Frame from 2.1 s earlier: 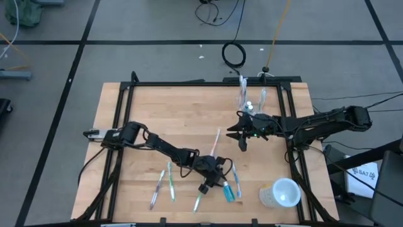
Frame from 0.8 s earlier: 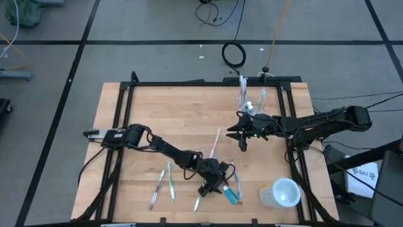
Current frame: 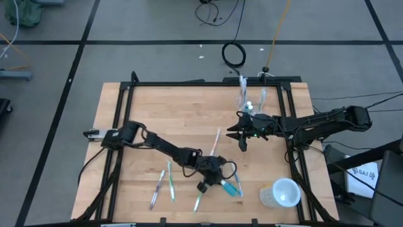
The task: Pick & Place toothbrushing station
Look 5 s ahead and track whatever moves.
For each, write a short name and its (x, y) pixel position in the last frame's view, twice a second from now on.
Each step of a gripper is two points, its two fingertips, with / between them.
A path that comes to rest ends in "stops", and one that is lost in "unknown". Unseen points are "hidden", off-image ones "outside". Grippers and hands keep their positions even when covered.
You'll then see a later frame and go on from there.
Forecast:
small blue mouthwash bottle: (229, 188) (221, 161) (222, 151) (223, 141) (224, 137) (224, 136) stops
robot's left gripper: (224, 180)/(222, 184) (216, 155)/(214, 159) (213, 141)/(211, 145) (217, 134)/(214, 137) (220, 133)/(217, 135) (220, 133)/(217, 135) (220, 133)/(217, 135) (221, 133)/(218, 134) stops
robot's right gripper: (226, 134)/(227, 130) (224, 134)/(224, 129) (223, 141)/(224, 134) (220, 143)/(219, 135) (220, 139)/(220, 134) (220, 141)/(220, 137) (219, 140)/(218, 136) stops

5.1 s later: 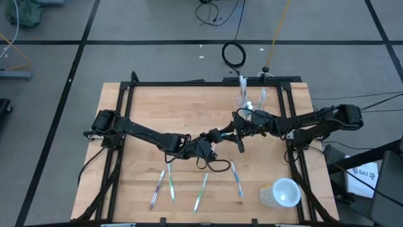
small blue mouthwash bottle: (227, 134) (231, 128) (244, 108) (250, 104) (255, 101) (255, 101) (254, 100) (254, 100) (254, 101) stops
robot's left gripper: (223, 131)/(219, 133) (219, 125)/(216, 130) (204, 108)/(206, 117) (202, 101)/(206, 110) stops
robot's right gripper: (219, 138)/(218, 134) (224, 133)/(223, 129) (238, 105)/(240, 102) (250, 95)/(254, 93) (251, 94)/(254, 92) (251, 93)/(254, 92) (250, 94)/(254, 92) (250, 94)/(254, 92) (249, 94)/(253, 93) (248, 96)/(252, 94) (248, 97)/(252, 95)

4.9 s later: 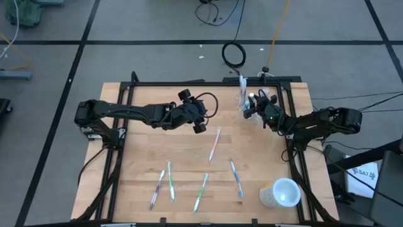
wrapped orange toothbrush: (215, 145) (215, 145) (215, 145) (215, 145) (215, 145) (215, 145) (215, 146) (216, 148) (224, 148) (228, 133) (249, 108)
wrapped blue toothbrush: (236, 178) (236, 178) (236, 178) (236, 178) (236, 178) (236, 178) (236, 178) (236, 178) (245, 175) stops
robot's left gripper: (203, 100)/(207, 109) (203, 100)/(207, 109) (202, 102)/(206, 111) (188, 99)/(193, 108) (171, 102)/(177, 110) (172, 106)/(178, 113) (173, 106)/(178, 114) (173, 106)/(178, 114) stops
robot's right gripper: (248, 97)/(252, 95) (247, 97)/(254, 93) (240, 100)/(245, 95) (227, 121)/(229, 113) (207, 144)/(208, 136) (214, 133)/(218, 129) (214, 136)/(219, 133) (215, 138)/(219, 136) (214, 139)/(214, 139) (208, 129)/(208, 129) (248, 98)/(248, 98)

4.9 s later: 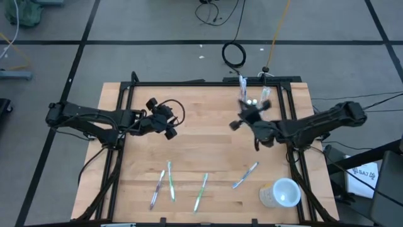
wrapped orange toothbrush: (246, 110) (264, 98) (264, 95) (263, 100) (261, 103) (259, 105) (257, 106) stops
robot's left gripper: (173, 109)/(178, 117) (173, 110)/(178, 117) (173, 109)/(178, 117) (174, 109)/(179, 117) (174, 109)/(179, 117) (174, 109)/(179, 117) (174, 109)/(179, 117) (174, 109)/(179, 117) (177, 118)/(182, 125) (179, 149)/(181, 156) (156, 168)/(162, 174)
robot's right gripper: (239, 100)/(239, 100) (267, 90)/(267, 90) (266, 85)/(266, 85) (265, 93)/(265, 93) (260, 99)/(260, 99) (261, 102)/(261, 102) (260, 103)/(262, 102) (255, 100)/(260, 96) (233, 118)/(234, 111) (232, 129)/(232, 121) (232, 129)/(232, 121)

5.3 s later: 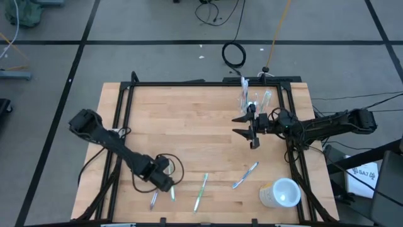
wrapped purple toothbrush: (157, 190) (157, 190) hidden hidden (208, 133) (213, 134) (210, 136) (207, 134) (206, 131) (212, 131) (213, 132)
robot's left gripper: (156, 175)/(163, 180) (155, 175)/(161, 180) (162, 171)/(162, 171) (190, 133)/(190, 133) (213, 132)/(213, 133) (217, 134)/(217, 135) (215, 133)/(216, 134) (211, 132)/(212, 133) (213, 128)/(213, 129) (218, 131)/(219, 133) (217, 129)/(218, 130)
robot's right gripper: (233, 129)/(232, 121) (233, 129)/(232, 120) (232, 128)/(232, 120) (232, 119)/(233, 111) (227, 129)/(227, 122) (212, 138)/(210, 131) (210, 136)/(208, 129) (210, 136)/(209, 129) (209, 136)/(208, 128) (210, 136)/(208, 128) (209, 132)/(209, 131)

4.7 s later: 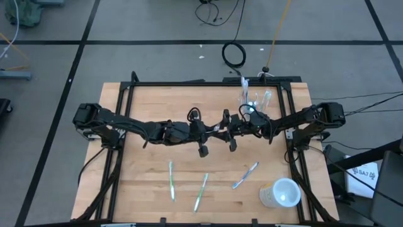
wrapped purple toothbrush: (213, 132) (213, 132) (213, 132) (213, 131) (214, 123) (226, 106) (237, 98) (241, 95) stops
robot's left gripper: (218, 130)/(218, 131) (217, 127)/(218, 129) (216, 128)/(217, 131) (215, 124)/(216, 128) (208, 116)/(212, 125) (194, 117)/(198, 126) stops
robot's right gripper: (209, 133)/(209, 129) (209, 131)/(209, 131) (209, 131)/(209, 131) (209, 130)/(209, 129) (209, 125)/(209, 125) (223, 96)/(223, 95) (235, 91)/(236, 91) (241, 89)/(242, 89) (242, 91)/(243, 90) (241, 93)/(243, 92) (240, 95)/(242, 95)

